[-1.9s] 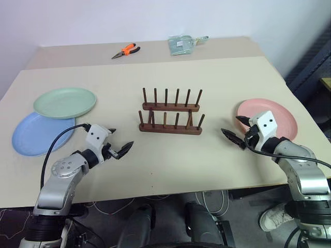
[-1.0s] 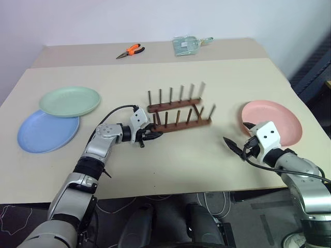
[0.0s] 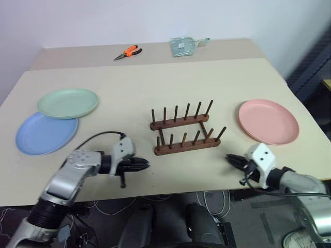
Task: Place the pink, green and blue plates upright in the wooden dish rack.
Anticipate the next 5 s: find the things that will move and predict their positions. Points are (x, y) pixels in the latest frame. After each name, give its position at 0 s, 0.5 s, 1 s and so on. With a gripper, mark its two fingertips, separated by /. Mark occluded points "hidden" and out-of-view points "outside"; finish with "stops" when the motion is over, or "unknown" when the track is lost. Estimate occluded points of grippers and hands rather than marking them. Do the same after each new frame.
wooden dish rack: (186, 131) (181, 116) (180, 109) (180, 109) (181, 109) (181, 108) (180, 108) (178, 108) (179, 108) (181, 108) (178, 108)
pink plate: (269, 122) (267, 122) (267, 122) (266, 109) (248, 62) (216, 71) (209, 80) (208, 90) (210, 91) (214, 91) (209, 91)
green plate: (68, 103) (68, 104) (68, 105) (68, 105) (67, 105) (68, 103) (67, 103) (65, 103) (67, 102) (98, 66) (150, 56)
left gripper: (148, 162)/(150, 165) (158, 140)/(160, 142) (164, 129)/(166, 131) (174, 132)/(175, 135) (167, 130)/(169, 133) (165, 130)/(167, 132) (121, 114)/(130, 114) (67, 95)/(85, 91) (62, 104)/(66, 101) (79, 76)/(82, 73) (125, 65)/(128, 63)
right gripper: (227, 154)/(226, 158) (214, 135)/(212, 137) (224, 124)/(216, 130) (251, 120)/(248, 123) (239, 72)/(231, 73) (217, 70)/(212, 69) (207, 62)/(197, 75) (200, 53)/(183, 83) (179, 74)/(165, 105) (176, 78)/(162, 108) (159, 82)/(157, 93)

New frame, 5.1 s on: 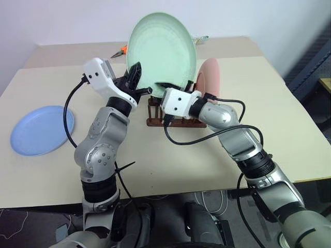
green plate: (161, 56) (157, 60) (171, 64) (178, 75) (179, 87) (179, 89) stops
blue plate: (42, 131) (41, 131) (41, 131) (41, 131) (41, 131) (41, 131) (41, 131) (77, 99) (123, 59) (124, 64) (122, 43)
left gripper: (136, 64)/(139, 62) (84, 40)/(102, 30) (114, 110)/(130, 117) (130, 114)/(145, 123) (121, 112)/(142, 121) (23, 129)/(36, 115) (32, 150)/(33, 146) (56, 116)/(58, 113) (85, 71)/(88, 69) (88, 76)/(98, 72) (2, 95)/(17, 73)
right gripper: (155, 83)/(156, 89) (153, 87)/(152, 91) (172, 75)/(166, 76) (177, 80)/(173, 80) (186, 65)/(167, 79) (164, 61)/(147, 95) (146, 72)/(132, 106) (136, 81)/(129, 108) (123, 90)/(124, 110) (124, 99)/(126, 103) (117, 82)/(117, 86)

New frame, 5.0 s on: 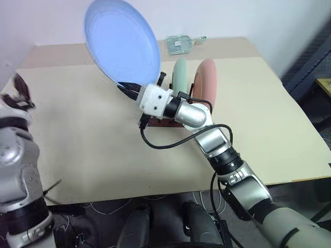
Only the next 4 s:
green plate: (179, 90) (183, 91) (187, 91) (188, 91) (189, 91) (190, 91) (187, 91) (183, 91) (179, 90)
blue plate: (122, 43) (134, 62) (147, 81) (150, 88) stops
left gripper: (2, 95)/(17, 73) (49, 107)/(65, 98) (97, 120)/(113, 123) (115, 123)/(131, 129) (129, 123)/(144, 132) (143, 123)/(157, 134) (136, 126)/(150, 136) (119, 131)/(133, 140) (105, 135)/(119, 143)
right gripper: (117, 82)/(117, 86) (130, 80)/(127, 81) (142, 77)/(136, 77) (161, 85)/(147, 87) (176, 102)/(168, 104) (191, 119)/(190, 121) (199, 121)/(199, 123) (209, 122)/(208, 125) (218, 123)/(217, 126)

